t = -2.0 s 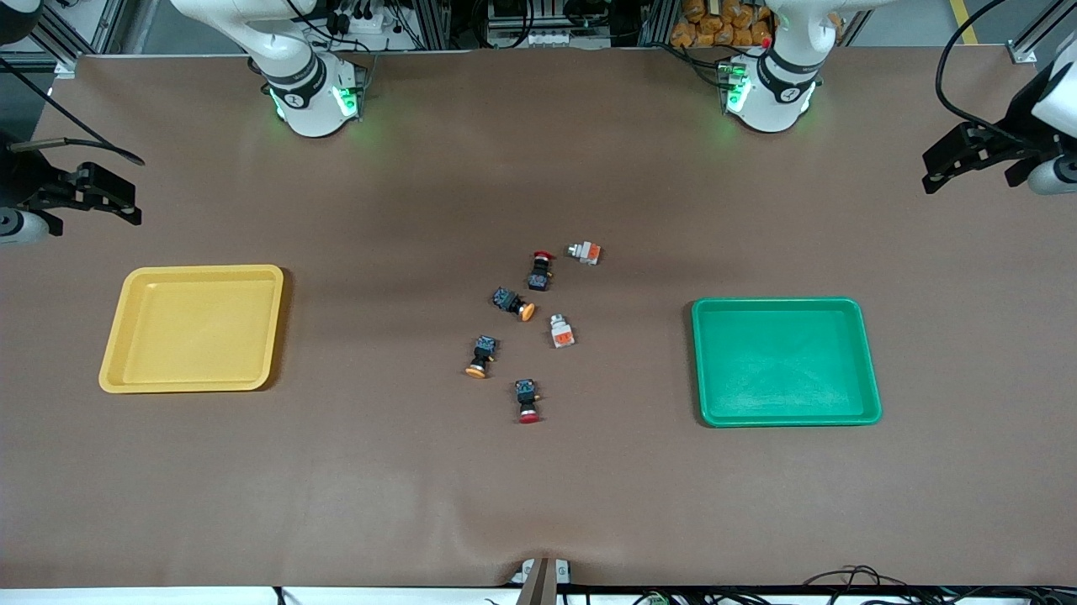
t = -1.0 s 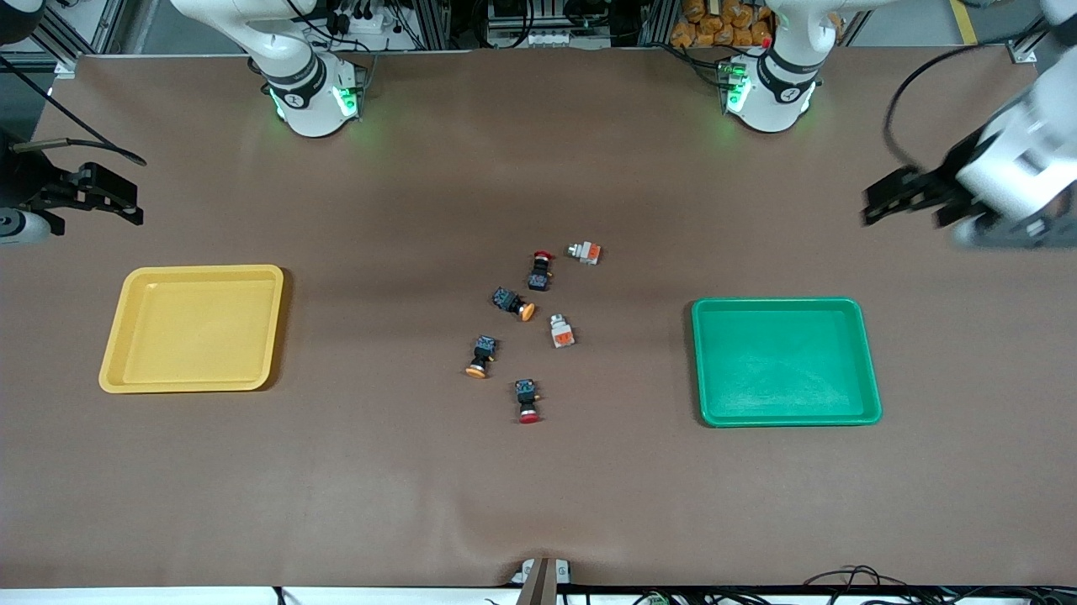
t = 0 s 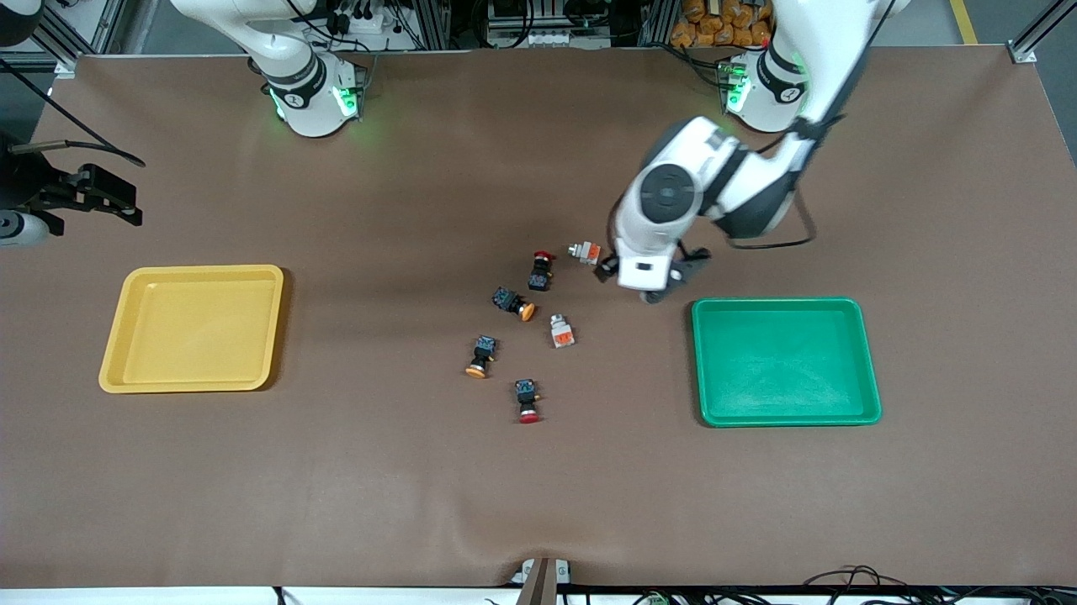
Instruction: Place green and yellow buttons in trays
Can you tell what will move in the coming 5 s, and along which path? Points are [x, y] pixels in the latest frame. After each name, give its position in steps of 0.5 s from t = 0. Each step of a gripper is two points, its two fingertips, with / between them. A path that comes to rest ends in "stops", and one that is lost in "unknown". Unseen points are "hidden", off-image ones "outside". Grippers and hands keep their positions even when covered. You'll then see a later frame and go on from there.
white and orange button switch: [584, 252] [584, 252] [584, 252] [589, 263] hidden hidden [813, 339] [814, 350] [814, 350] hidden [814, 350]
robot's left gripper: [611, 273]/[647, 243] [587, 265]/[611, 230] [585, 273]/[604, 238] [585, 268]/[593, 252] [619, 302]/[630, 287] [708, 347]/[723, 333] [792, 353]/[809, 342] [820, 362]/[847, 346] [795, 373]/[836, 349] [716, 369]/[751, 339] [608, 357]/[639, 324]
robot's right gripper: [66, 229]/[138, 219] [74, 235]/[145, 226] [124, 280]/[186, 271] [114, 282]/[177, 274] [167, 281]/[222, 277] [221, 304]/[278, 304] [308, 331]/[360, 341] [389, 354]/[436, 366] [430, 354]/[474, 365] [452, 358]/[491, 372] [465, 358]/[492, 368]

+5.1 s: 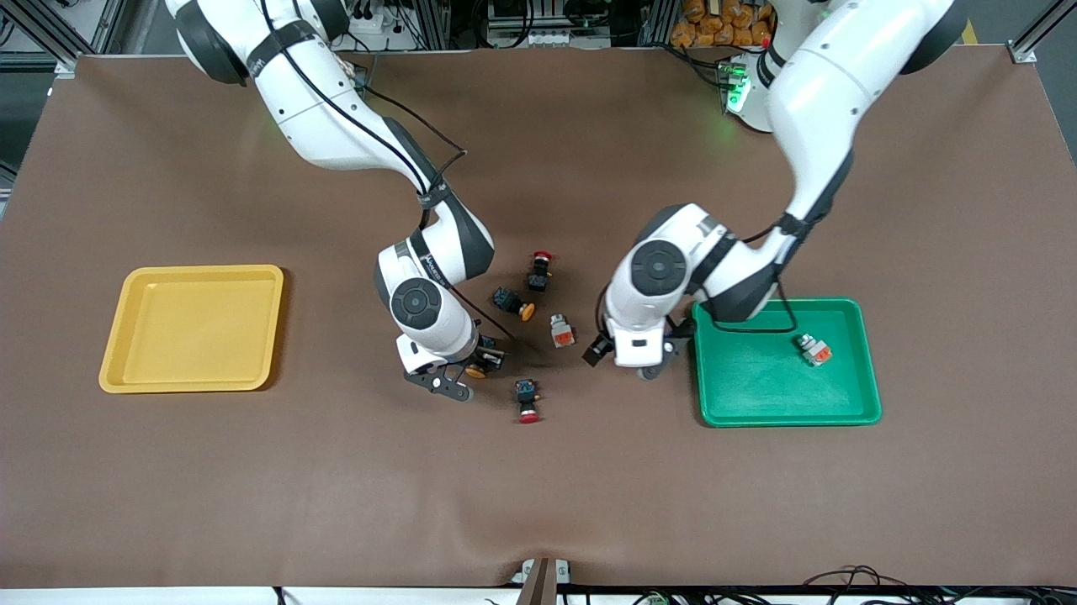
white and orange button switch: [560, 331] [560, 331] [560, 331] hidden hidden hidden hidden [760, 343] [787, 356] [779, 365] [779, 365]
yellow-capped black button: [481, 356] [462, 361] [383, 367] [277, 361] [200, 348] [189, 340] [177, 332] stops
robot's left gripper: [598, 356]/[628, 322] [570, 345]/[601, 314] [550, 341]/[585, 316] [549, 338]/[581, 321] [559, 339]/[576, 331] [614, 368]/[634, 360] [703, 356]/[725, 350] [760, 351]/[780, 343] [778, 366]/[800, 355] [796, 378]/[842, 356] [861, 336]/[923, 315]
robot's right gripper: [469, 359]/[490, 367] [452, 364]/[466, 370] [380, 375]/[396, 381] [269, 372]/[287, 375] [182, 358]/[200, 358] [155, 348]/[171, 345] [153, 333]/[167, 330] [155, 336]/[186, 327] [161, 343]/[198, 331] [230, 337]/[272, 333] [319, 330]/[365, 322]

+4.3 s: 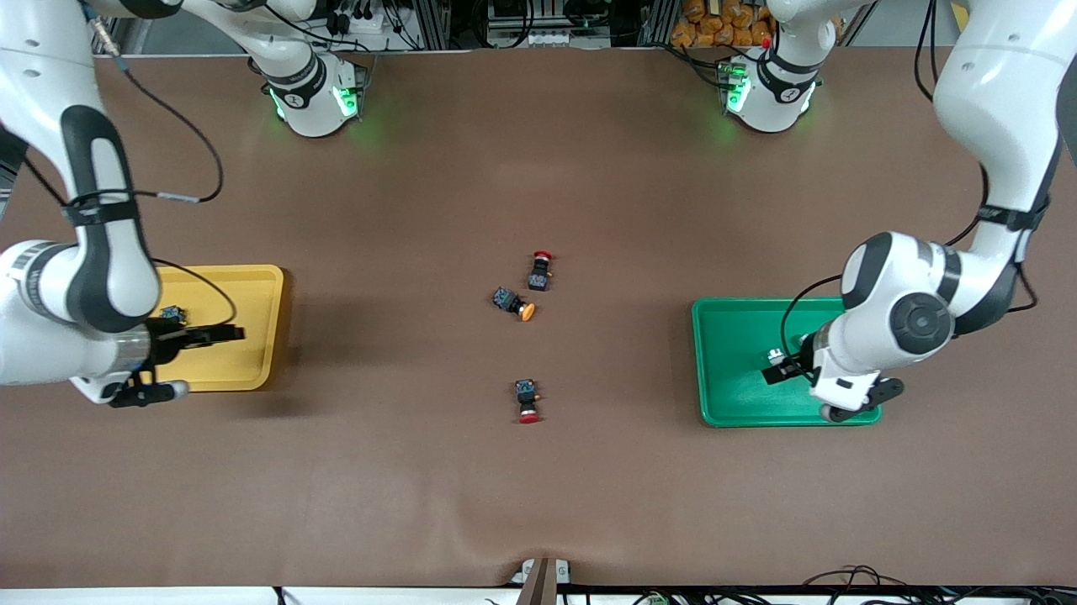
yellow-capped black button: [513, 304] [513, 304] [513, 304] [513, 304] [513, 304] [514, 304] [518, 303] [515, 298] [514, 292] [484, 304] [435, 317]
robot's left gripper: [774, 375]/[814, 356] [838, 357]/[893, 331] [895, 290]/[965, 277] [927, 240]/[1008, 231] [950, 217]/[1023, 211] [946, 210]/[1019, 204] stops
robot's right gripper: [200, 340]/[240, 333] [277, 335]/[322, 326] [372, 317]/[419, 317] [448, 307]/[489, 323] [484, 300]/[519, 322] [490, 301]/[525, 323] [497, 297]/[532, 318] [494, 291]/[529, 311] [502, 287]/[523, 298] [488, 298]/[508, 310] [425, 309]/[447, 320]

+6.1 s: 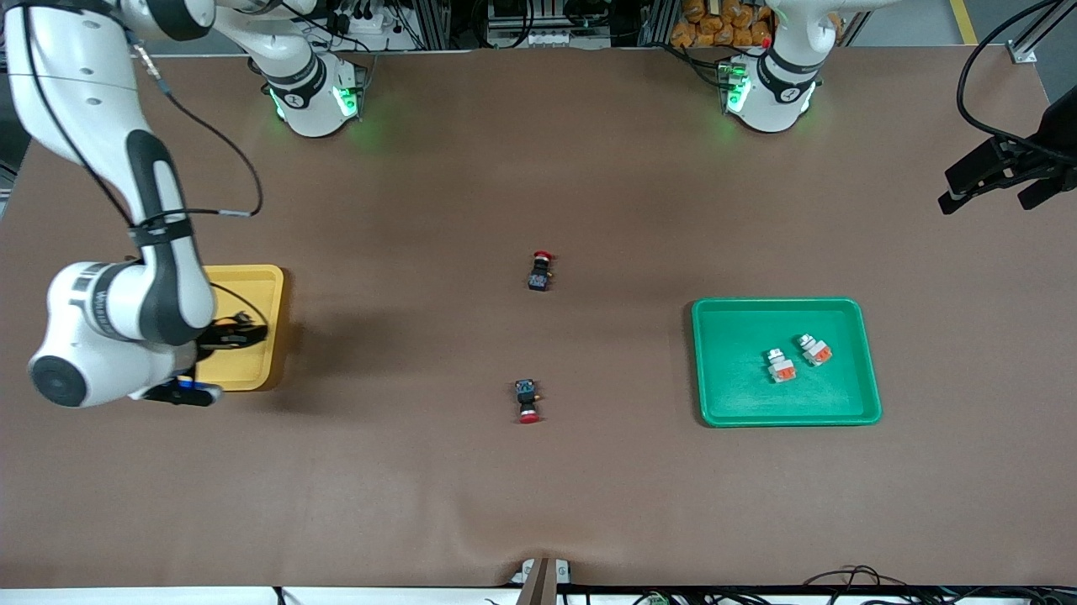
yellow-capped black button: [227, 328] [207, 318] [221, 309] stops
robot's right gripper: [230, 322]/[255, 324] [201, 321]/[224, 323] [200, 322]/[236, 323] [179, 343]/[224, 342] [138, 368]/[191, 364] [63, 325]/[126, 318] [16, 250]/[89, 241] [41, 224]/[108, 222] [72, 206]/[142, 203] [61, 210]/[130, 208] [54, 211]/[122, 209]

